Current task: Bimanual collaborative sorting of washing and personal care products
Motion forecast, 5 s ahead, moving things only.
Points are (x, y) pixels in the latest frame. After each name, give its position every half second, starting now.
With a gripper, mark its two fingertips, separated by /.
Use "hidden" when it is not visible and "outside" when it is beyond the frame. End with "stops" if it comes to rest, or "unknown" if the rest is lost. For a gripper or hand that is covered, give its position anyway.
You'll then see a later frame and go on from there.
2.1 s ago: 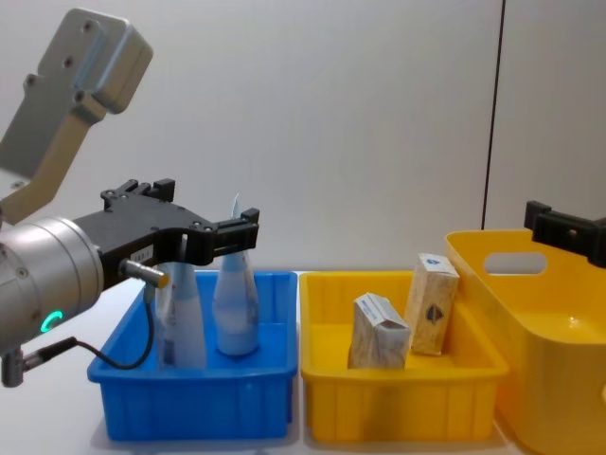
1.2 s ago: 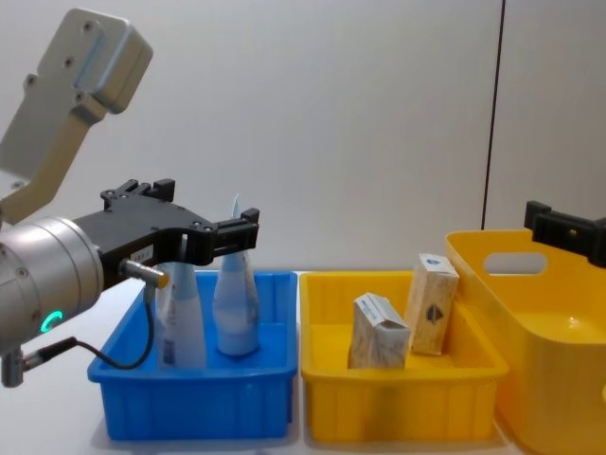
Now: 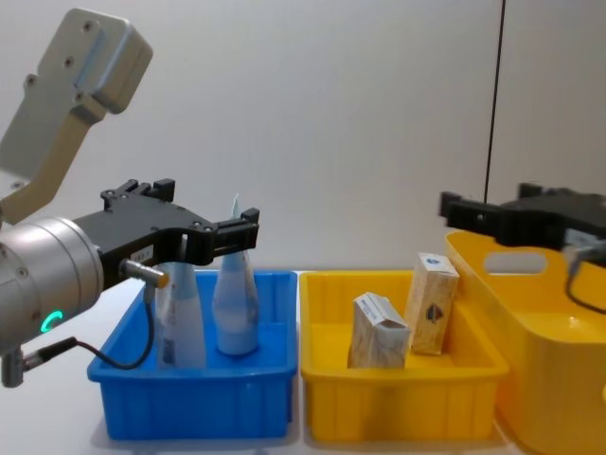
right gripper: (444, 206)/(523, 194) (410, 227)/(480, 214) (375, 249)/(437, 234) (341, 270)/(394, 253) (348, 294)/(399, 274) (352, 315)/(401, 293) (347, 326)/(394, 303) (343, 337)/(390, 314) (350, 340)/(387, 322) (359, 338)/(382, 324) (358, 333)/(378, 320)

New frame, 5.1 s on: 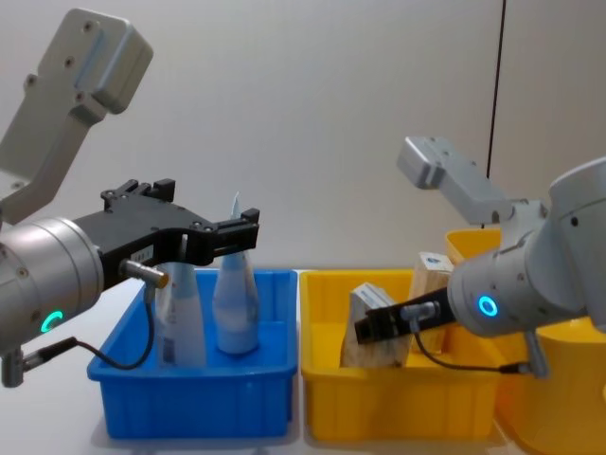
white tissue pack: (374, 344) (373, 289) (430, 209) (507, 196) (548, 203) (567, 199) (582, 314) hidden hidden hidden hidden
left gripper: (168, 191)/(254, 228) (168, 191)/(254, 228) (168, 191)/(254, 228) (168, 191)/(254, 228) (168, 191)/(254, 228) (168, 191)/(254, 228) (168, 191)/(254, 228) (168, 199)/(253, 238) (166, 212)/(249, 253) (150, 226)/(231, 265) (136, 219)/(218, 252)
right gripper: (358, 332)/(378, 319) (361, 275)/(381, 265) (420, 197)/(441, 192) (495, 180)/(516, 176) (535, 182)/(559, 177) (553, 173)/(582, 169) (558, 170)/(604, 163) (553, 170)/(604, 163) stops

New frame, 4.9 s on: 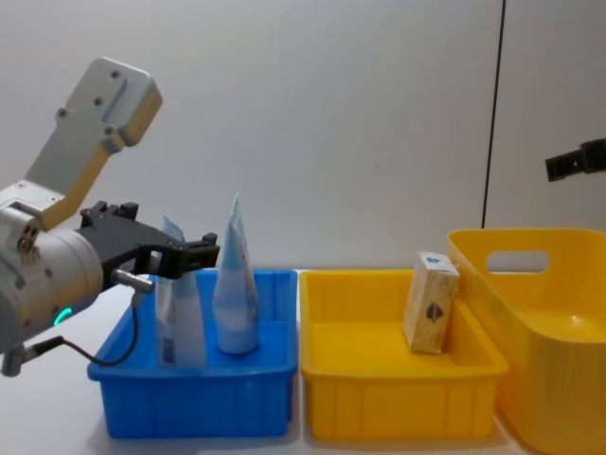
blue and white tube with red logo: (180, 309) (180, 309) (181, 309) (184, 308) (191, 306) (198, 306) (199, 306) (199, 300) (198, 289) (183, 257) (196, 207)
left gripper: (132, 214)/(214, 250) (152, 238)/(234, 264) (161, 269)/(241, 291) (166, 287)/(237, 305) (175, 294)/(230, 307) (183, 299)/(220, 307) (184, 300)/(217, 307) (183, 293)/(216, 300) (181, 282)/(215, 289) (163, 251)/(200, 258) (173, 202)/(214, 209)
right gripper: (549, 170)/(604, 162) (549, 170)/(604, 162) (549, 170)/(604, 162) (549, 170)/(604, 162) (549, 170)/(604, 162) (549, 170)/(604, 162) (549, 170)/(604, 162) (549, 170)/(604, 162) (549, 170)/(604, 162) (547, 169)/(604, 161) (528, 162)/(588, 151)

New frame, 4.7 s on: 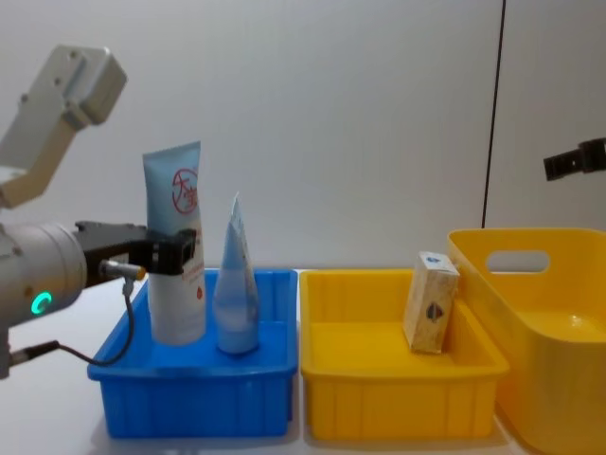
blue and white tube with red logo: (175, 244) (210, 183) (251, 146) (280, 117) (296, 101) (308, 99) (322, 97) (334, 99) (338, 105) (341, 109) (341, 111)
left gripper: (154, 238)/(193, 244) (186, 177)/(228, 186) (228, 143)/(270, 150) (259, 116)/(299, 122) (274, 103)/(314, 108) (286, 101)/(326, 105) (300, 99)/(341, 103) (312, 101)/(354, 104) (317, 106)/(358, 110) (320, 110)/(360, 113) (320, 111)/(362, 114)
right gripper: (546, 169)/(604, 160) (515, 158)/(577, 145) (479, 161)/(536, 144) (454, 172)/(510, 147) (439, 187)/(495, 152) (407, 183)/(461, 145) (377, 189)/(432, 148) (345, 196)/(400, 154) (327, 193)/(382, 153) (318, 188)/(365, 154) (322, 181)/(350, 161)

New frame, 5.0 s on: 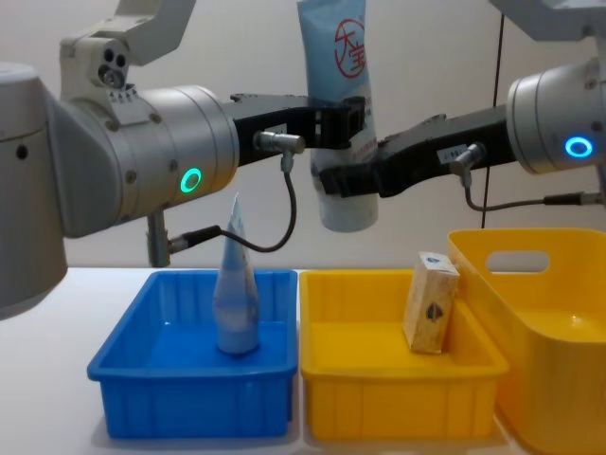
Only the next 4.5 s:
blue and white tube with red logo: (341, 111) (341, 112) (342, 113) (380, 104) (465, 89) (543, 102) (604, 132) (595, 197) (584, 263) (574, 328)
left gripper: (320, 111)/(362, 114) (315, 109)/(368, 114) (309, 107)/(377, 114) (298, 104)/(390, 116) stops
right gripper: (322, 181)/(350, 161) (322, 181)/(350, 161) (325, 180)/(352, 161) (368, 166)/(391, 150) (454, 146)/(472, 134) (536, 148)/(547, 138) (604, 166)/(604, 155) (604, 164)/(604, 151) (602, 161)/(604, 148) (599, 159)/(604, 145)

